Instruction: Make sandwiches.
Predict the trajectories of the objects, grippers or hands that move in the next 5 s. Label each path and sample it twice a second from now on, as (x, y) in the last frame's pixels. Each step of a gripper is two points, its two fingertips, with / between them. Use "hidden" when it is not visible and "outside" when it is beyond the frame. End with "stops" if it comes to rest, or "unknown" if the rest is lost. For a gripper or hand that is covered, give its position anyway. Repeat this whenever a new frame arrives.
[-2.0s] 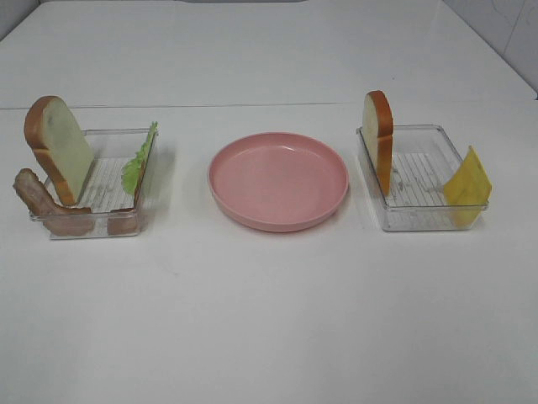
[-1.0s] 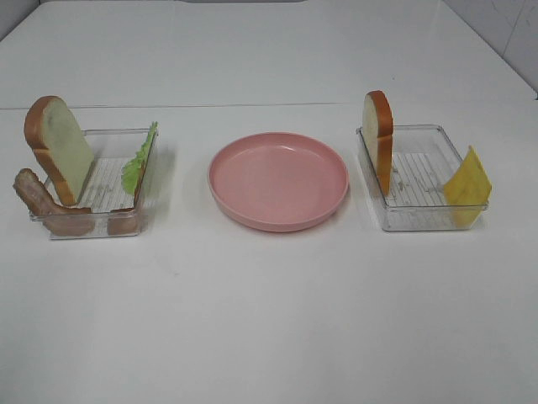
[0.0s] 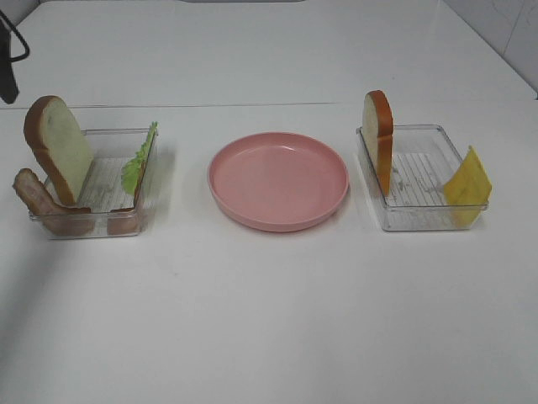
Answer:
white bread slice: (59, 150) (59, 150) (59, 150) (60, 152) (56, 143) (111, 118) (182, 90) (256, 95) (285, 134) (301, 165) (300, 167)
black robot gripper: (0, 104)/(11, 104) (5, 130)/(80, 129) (24, 149)/(94, 147) (46, 147)/(72, 149) (47, 137)/(65, 140) (103, 112)/(120, 113) (174, 84)/(189, 83) (249, 90)/(263, 87) (276, 128)/(291, 125) (290, 157)/(307, 155) (283, 160)/(309, 155)

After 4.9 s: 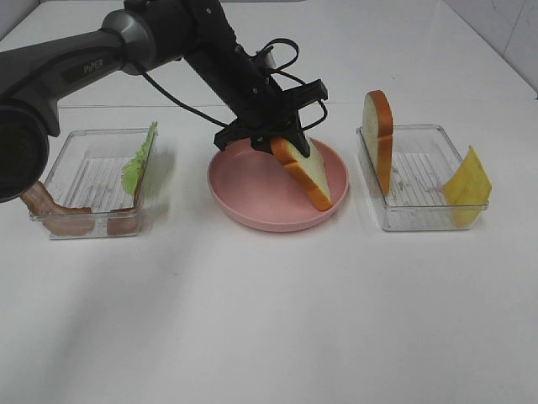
white bread slice: (303, 167) (290, 167) (286, 166) (276, 181) stops
green lettuce leaf: (139, 160) (139, 160) (139, 160) (139, 160) (139, 160) (139, 160) (139, 160) (139, 160) (137, 161) (171, 113) (214, 53)
black robot gripper: (291, 159)/(308, 157) (251, 164)/(316, 150) (247, 137)/(307, 124) (225, 123)/(287, 112) (180, 129)/(240, 124) (134, 136)/(194, 135) (114, 144)/(162, 145) (132, 153)/(152, 153) (139, 155)/(147, 156) (170, 108)/(176, 109) (208, 50)/(214, 50)

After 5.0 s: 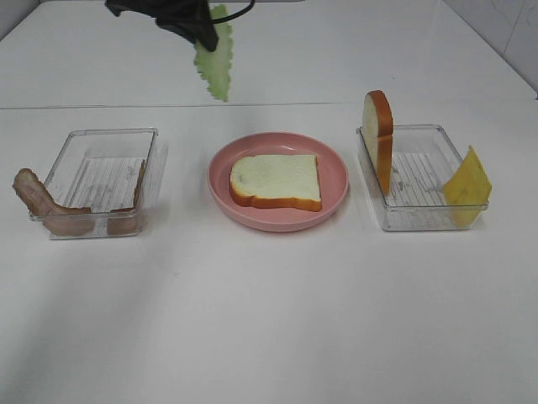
green lettuce leaf: (214, 53) (248, 98) (282, 143) (299, 171) (289, 173) (282, 175) stops
black robot gripper: (208, 50)/(214, 50) (238, 95)/(245, 95) (269, 139)/(276, 139) (276, 155)/(295, 155) (248, 128)/(295, 128) (204, 103)/(277, 104) (111, 96)/(195, 104) (89, 141)/(170, 150) (91, 179)/(168, 189) (95, 185)/(164, 195) (107, 186)/(155, 193)

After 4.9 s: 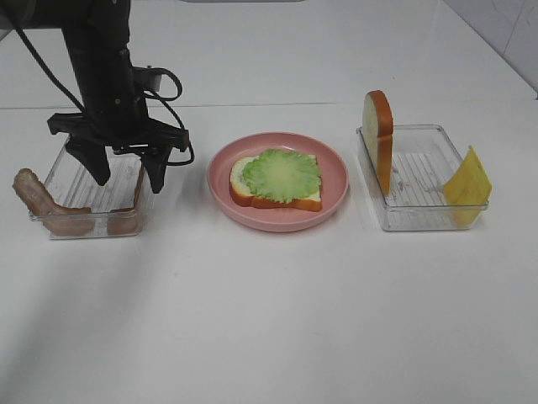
smooth bacon strip: (129, 202) (129, 201) (131, 190) (162, 138) (240, 103) (316, 144) (322, 161) (302, 168) (291, 173) (288, 178) (286, 179)
black robot gripper: (103, 185)/(156, 193) (125, 188)/(149, 192) (134, 178)/(141, 179) (154, 124)/(160, 123) (229, 87)/(235, 84) (310, 129)/(316, 126) (310, 147)/(316, 145) (281, 155)/(287, 154) (260, 159)/(270, 159) (234, 144)/(271, 151) (184, 97)/(257, 113)

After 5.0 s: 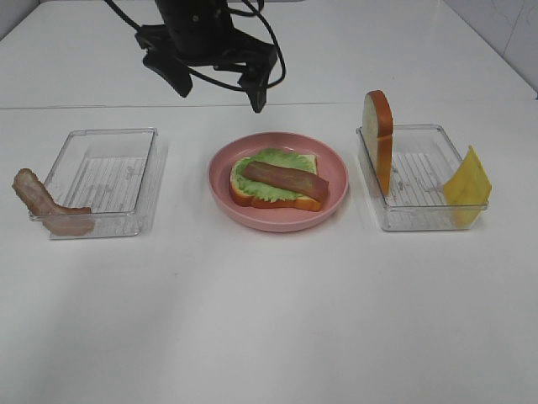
wavy bacon strip: (50, 207) (50, 207) (50, 207) (50, 207) (50, 207) (50, 207) (50, 207) (50, 207) (61, 192) (112, 119) (162, 46)
black robot gripper: (184, 97)/(257, 113) (53, 122)/(107, 130) (0, 164)/(58, 166) (6, 192)/(58, 190) (14, 197)/(47, 195) (17, 197)/(42, 196) (18, 198)/(42, 197) (20, 200)/(40, 199) (34, 185)/(43, 183) (89, 108)/(97, 105) (143, 30)/(150, 27)

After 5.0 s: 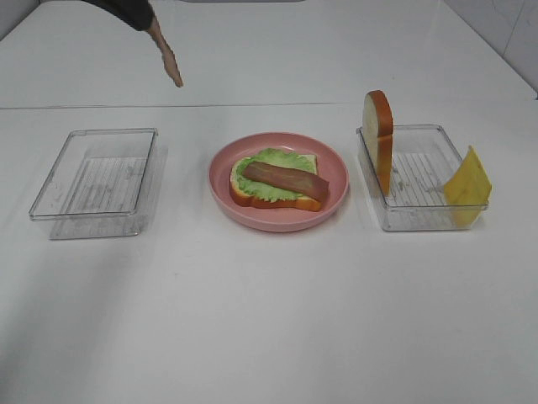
wavy bacon strip: (162, 46) (220, 76) (279, 105) (297, 139) (266, 166) (263, 172) (258, 175) (254, 178) stops
black robot gripper: (143, 30)/(150, 27) (207, 61)/(215, 58) (272, 91)/(279, 88) (293, 129)/(300, 127) (248, 163)/(254, 162) (243, 177)/(250, 177) (229, 171)/(264, 170) (213, 155)/(274, 153) (168, 99)/(241, 98) (48, 63)/(121, 61) (0, 76)/(29, 73)

